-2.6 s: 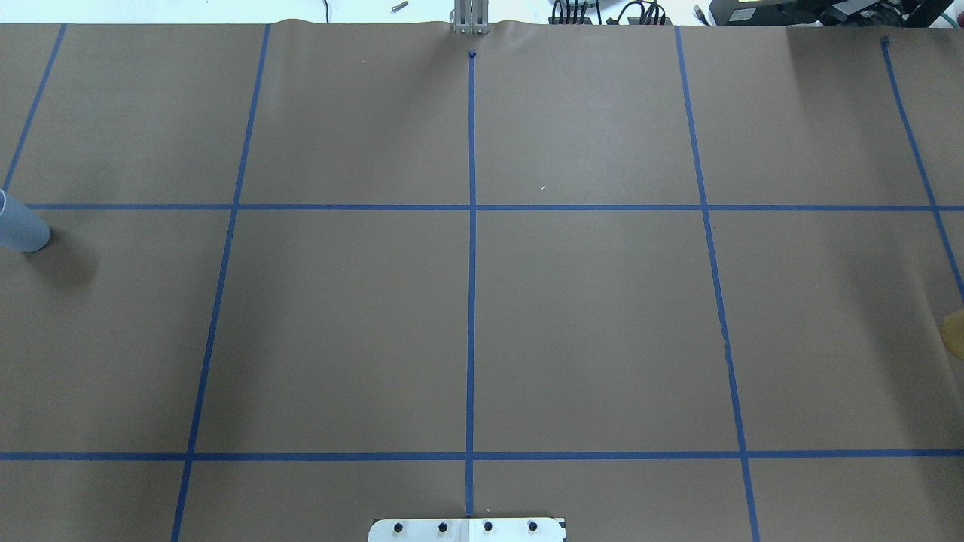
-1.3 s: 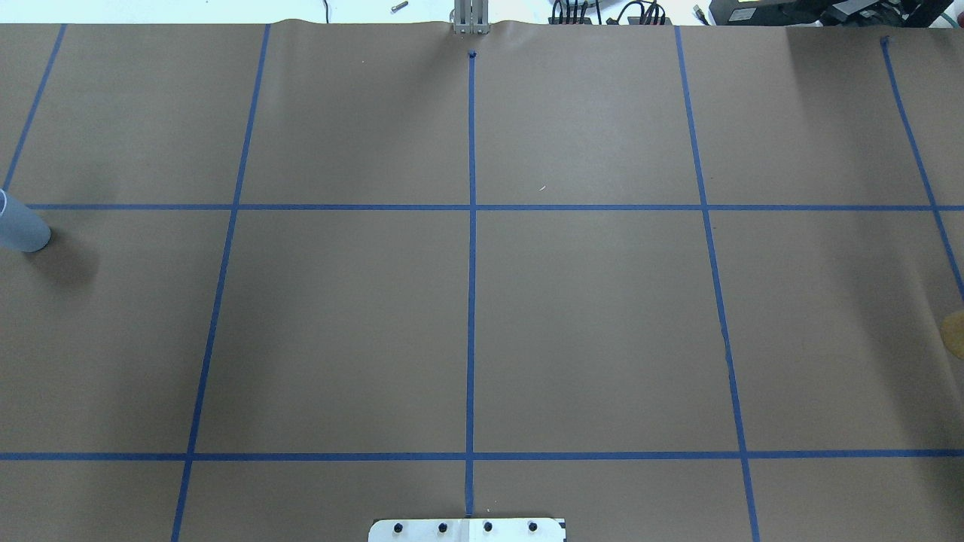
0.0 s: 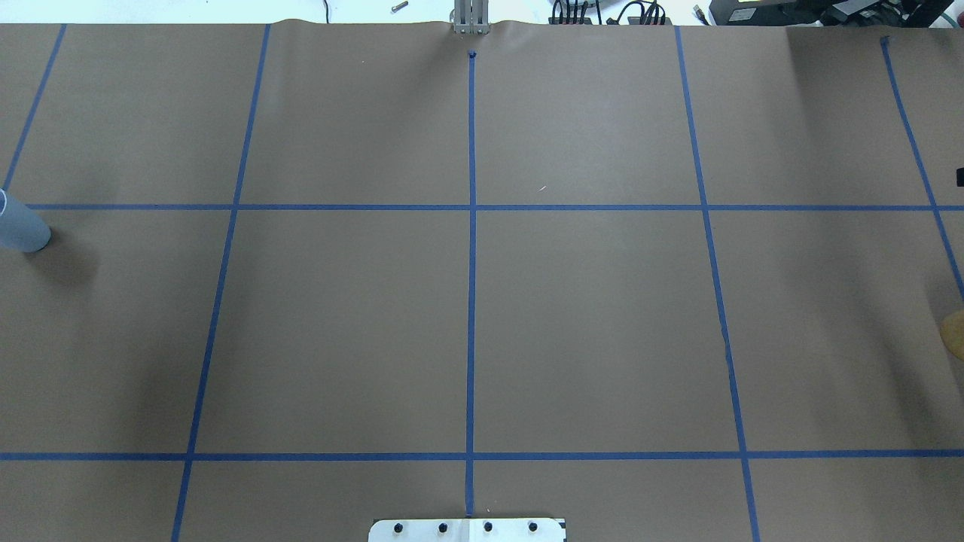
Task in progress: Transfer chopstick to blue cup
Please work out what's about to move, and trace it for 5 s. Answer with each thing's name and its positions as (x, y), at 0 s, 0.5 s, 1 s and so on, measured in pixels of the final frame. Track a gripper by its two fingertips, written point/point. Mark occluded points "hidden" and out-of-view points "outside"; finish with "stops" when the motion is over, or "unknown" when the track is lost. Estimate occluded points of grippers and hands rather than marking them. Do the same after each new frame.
blue cup: (17, 223) (17, 223) (17, 223) (18, 221) (37, 211) (97, 192) (212, 200) (366, 229) (448, 271) (468, 289) (468, 298)
robot's left gripper: outside outside outside outside outside/(1, 206) (47, 181)/(49, 181) (182, 181)/(185, 181) (346, 220)/(349, 220) (436, 270)/(439, 270) (450, 290)/(454, 290) (419, 274)/(475, 275)
robot's right gripper: (961, 179)/outside (933, 187)/outside stops

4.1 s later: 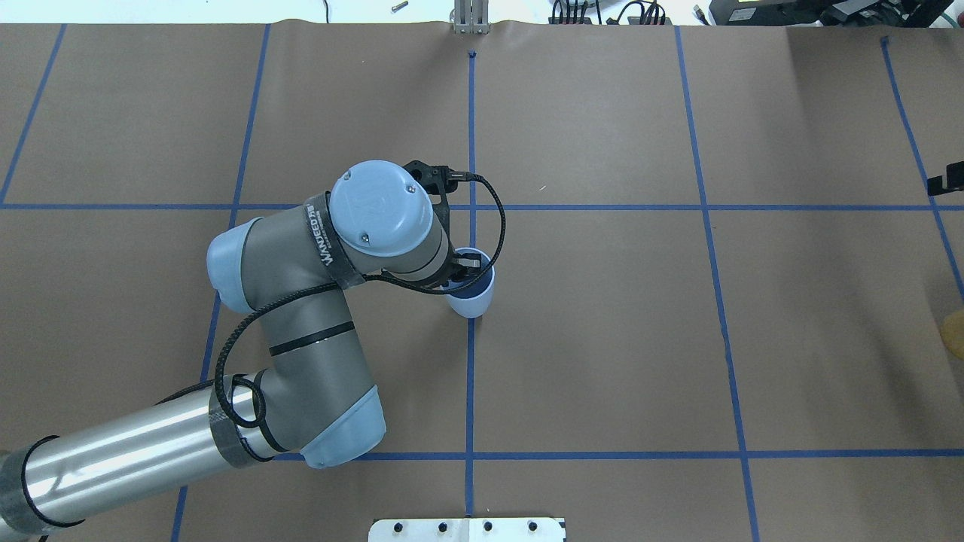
robot's left gripper: (446, 281)/(449, 281) (440, 288)/(464, 288) (398, 256)/(461, 259) (193, 150)/(255, 174) outside/(8, 141) outside stops
robot's right gripper: (932, 188)/outside (932, 188)/outside (933, 189)/outside outside outside outside outside outside outside outside outside

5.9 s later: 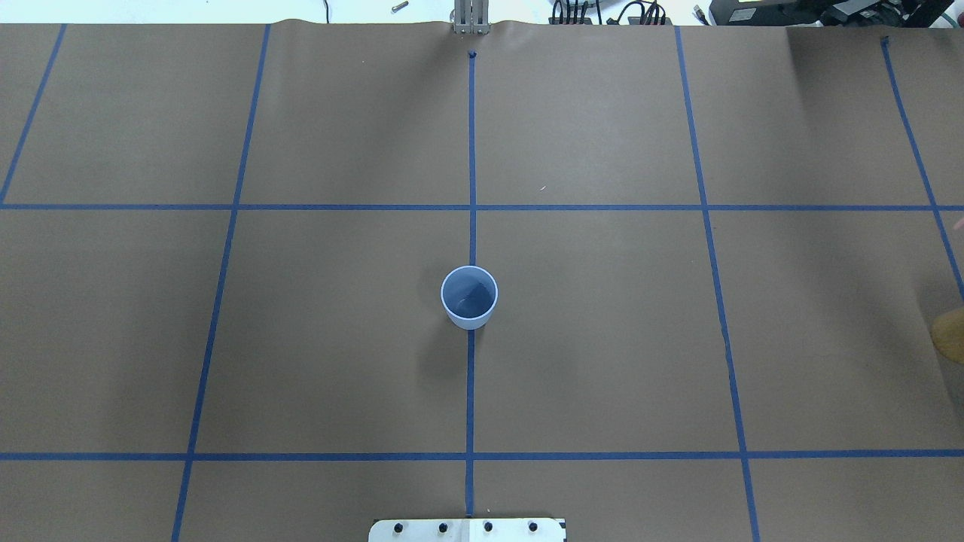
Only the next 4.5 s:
pink chopstick: (959, 223) (783, 188) (614, 216) (520, 248) (494, 255) (494, 259) (480, 266) stops
robot's right gripper: outside (865, 51)/(872, 54) (650, 140)/(657, 143) (531, 196)/(537, 199) (521, 183)/(527, 186) (514, 201)/(521, 203) (479, 205)/(507, 216) (485, 133)/(553, 159) (660, 47)/(735, 57) (945, 92)/outside

